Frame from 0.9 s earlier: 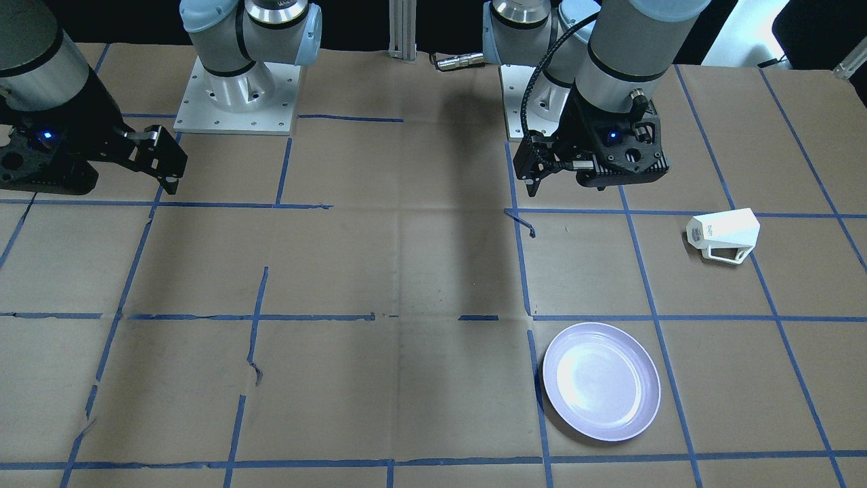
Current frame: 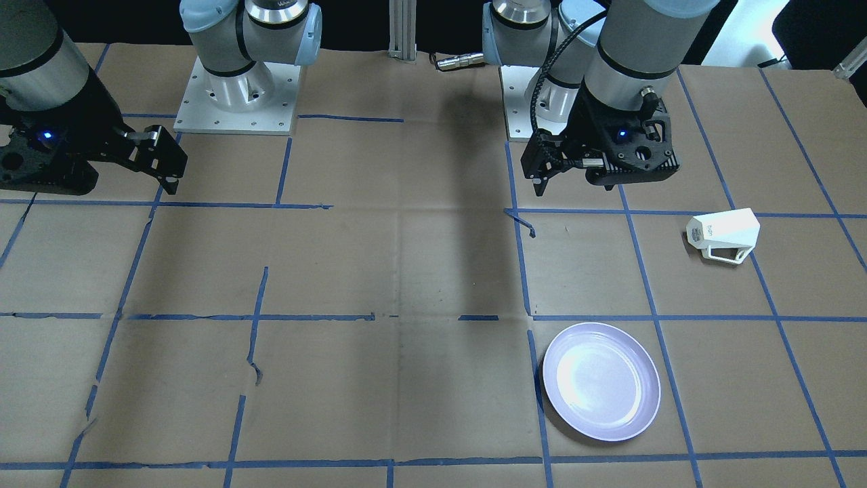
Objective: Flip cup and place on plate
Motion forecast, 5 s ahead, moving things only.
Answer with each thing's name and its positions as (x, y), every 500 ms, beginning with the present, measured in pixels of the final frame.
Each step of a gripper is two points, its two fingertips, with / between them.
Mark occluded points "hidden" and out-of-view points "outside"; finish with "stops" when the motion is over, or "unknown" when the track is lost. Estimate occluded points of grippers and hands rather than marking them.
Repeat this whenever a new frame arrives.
white faceted cup: (723, 235) (723, 235) (723, 235) (723, 235) (723, 235) (723, 235) (723, 235) (723, 235) (723, 235) (738, 226) (763, 211)
robot's left gripper: (614, 186)/(551, 191) (721, 182)/(658, 185) (861, 166)/(802, 160) outside/(846, 144) (848, 184)/(826, 168) (792, 211)/(797, 192) (760, 226)/(774, 207) (744, 228)/(762, 208) (740, 228)/(754, 212) (743, 224)/(744, 222) (767, 213)/(768, 213)

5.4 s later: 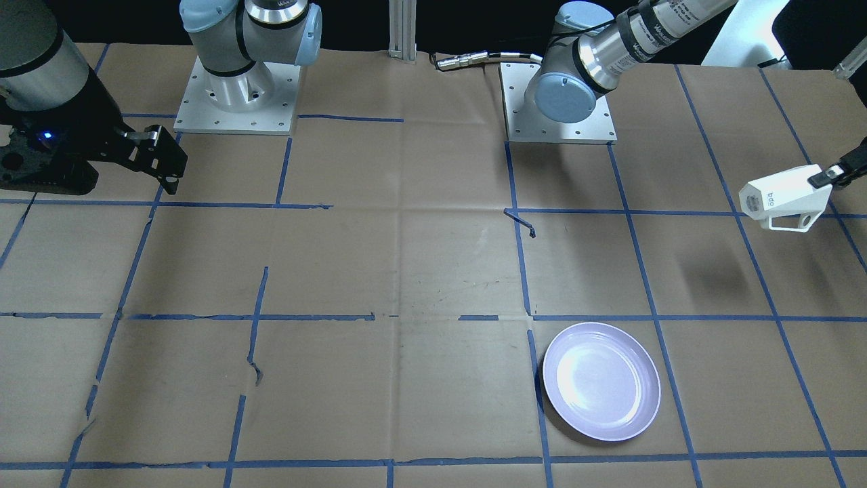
white faceted cup: (786, 198) (806, 173) (762, 223) (714, 277) (669, 328) (640, 353) (611, 378) stops
robot's left gripper: (816, 180)/(817, 179) (833, 162)/(834, 161) (805, 219)/(804, 218) (715, 273)/(713, 273) (646, 310)/(643, 310) (614, 359)/(612, 359) (595, 378)/(593, 377) (612, 377)/(589, 371) (654, 316)/(590, 305) (632, 221)/(568, 220) (607, 183)/(542, 183)

